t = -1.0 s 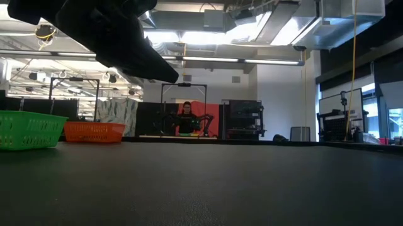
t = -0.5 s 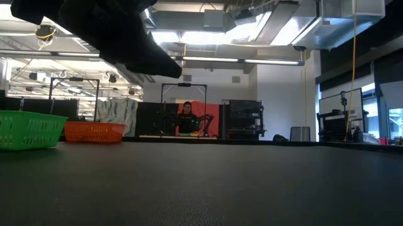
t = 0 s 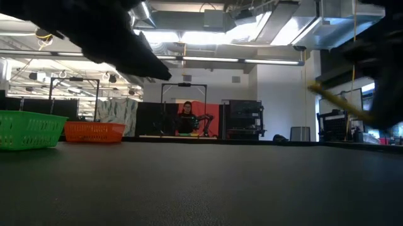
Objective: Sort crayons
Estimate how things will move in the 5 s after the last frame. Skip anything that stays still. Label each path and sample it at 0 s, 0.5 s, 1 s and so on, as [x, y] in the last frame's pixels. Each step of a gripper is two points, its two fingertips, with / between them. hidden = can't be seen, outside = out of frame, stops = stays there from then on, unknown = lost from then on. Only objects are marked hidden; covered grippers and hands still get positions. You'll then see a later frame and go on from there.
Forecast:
yellow crayon: [345, 104] [252, 66] [207, 46] [195, 39] [183, 31] [130, 51] [67, 70] hidden hidden hidden hidden
left gripper: [171, 75]/[168, 79] [168, 57]/[167, 67] [172, 40]/[172, 51] [181, 24]/[180, 33] [190, 9]/[188, 14] [136, 42]/[134, 46] [77, 70]/[74, 72] [41, 99]/[36, 101] [21, 117]/[15, 119] [67, 89]/[57, 94] [114, 61]/[98, 68]
right gripper: [368, 117]/[371, 124] [261, 78]/[262, 84] [209, 56]/[210, 62] [195, 45]/[195, 51] [180, 35]/[181, 41] [194, 54]/[193, 62] [205, 70]/[202, 78] [205, 79]/[205, 86] [210, 86]/[211, 92] [231, 86]/[232, 92] [251, 87]/[253, 91]

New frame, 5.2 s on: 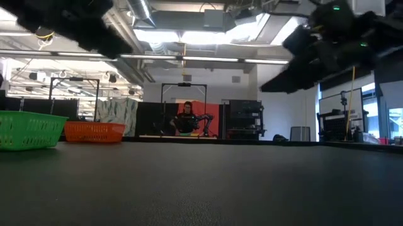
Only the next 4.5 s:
left gripper: [132, 50]/[115, 58] [112, 49]/[93, 69] [107, 50]/[87, 73] [105, 51]/[85, 75] [102, 53]/[83, 77] stops
right gripper: [259, 87]/[261, 91] [284, 67]/[285, 72] [295, 65]/[296, 69] [302, 66]/[304, 71] [310, 68]/[312, 72] stops

